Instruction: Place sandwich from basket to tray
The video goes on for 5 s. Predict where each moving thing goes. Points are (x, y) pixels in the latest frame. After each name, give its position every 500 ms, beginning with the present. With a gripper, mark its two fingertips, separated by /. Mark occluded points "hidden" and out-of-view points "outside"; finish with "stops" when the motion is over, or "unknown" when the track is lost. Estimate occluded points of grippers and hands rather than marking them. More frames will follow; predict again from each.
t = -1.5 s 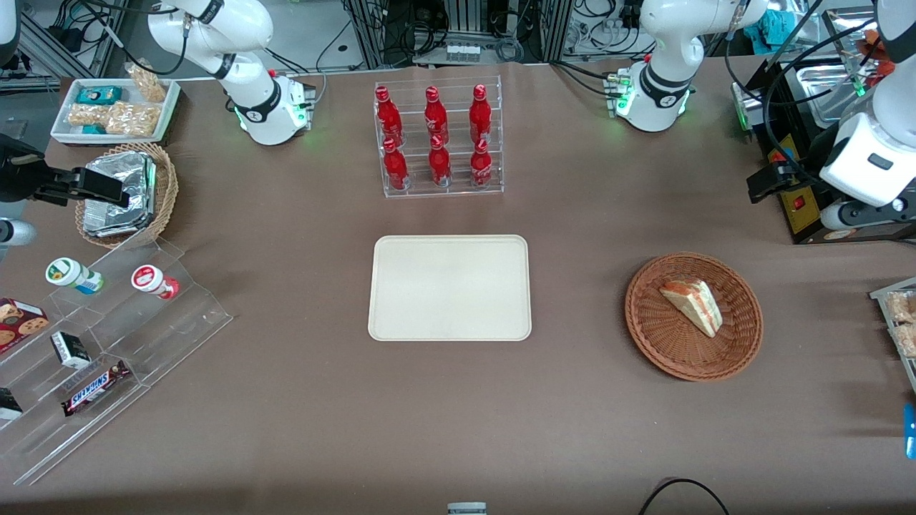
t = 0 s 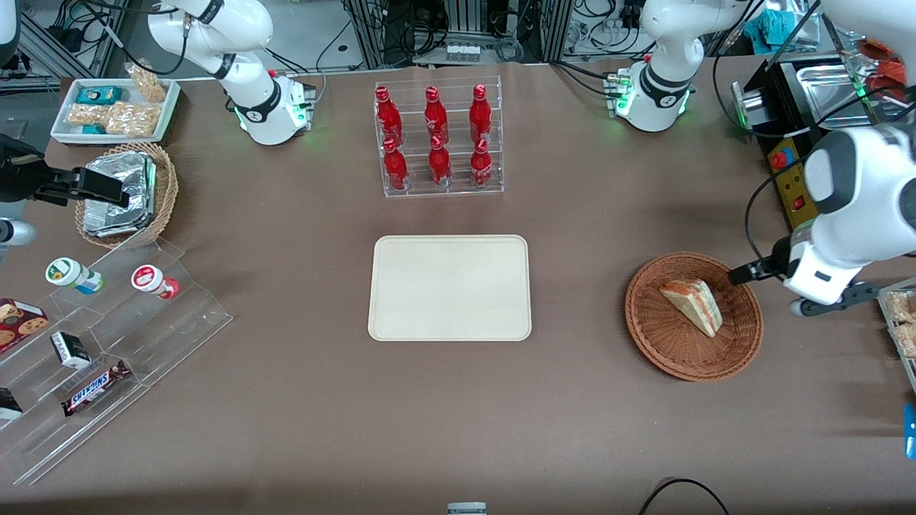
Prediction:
triangular sandwich: (693, 305) (693, 305) (693, 305) (693, 305) (692, 306) (685, 313) (675, 323) (581, 311) (484, 295) (465, 287) (457, 284)
gripper: (733, 281)/(775, 268) (717, 311)/(746, 286) (697, 313)/(724, 288) (682, 312)/(708, 286) (683, 309)/(700, 291) (689, 304)/(694, 299) (684, 317)/(689, 313) (567, 292)/(574, 291) (475, 279)/(482, 278) (457, 271)/(467, 270) (447, 269)/(467, 267)

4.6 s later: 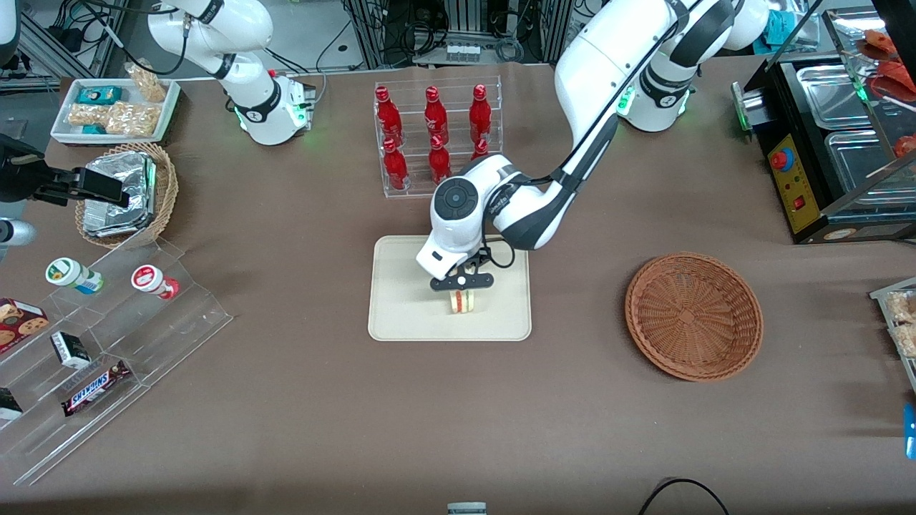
gripper: (455, 270)/(466, 269) (445, 268)/(469, 266) (440, 276)/(478, 272) (476, 278)/(519, 270) (576, 266)/(625, 257) (677, 257)/(728, 247) (712, 252)/(763, 240) (713, 240)/(764, 229) (739, 227)/(788, 218) (743, 180)/(800, 172) (750, 167)/(808, 157)

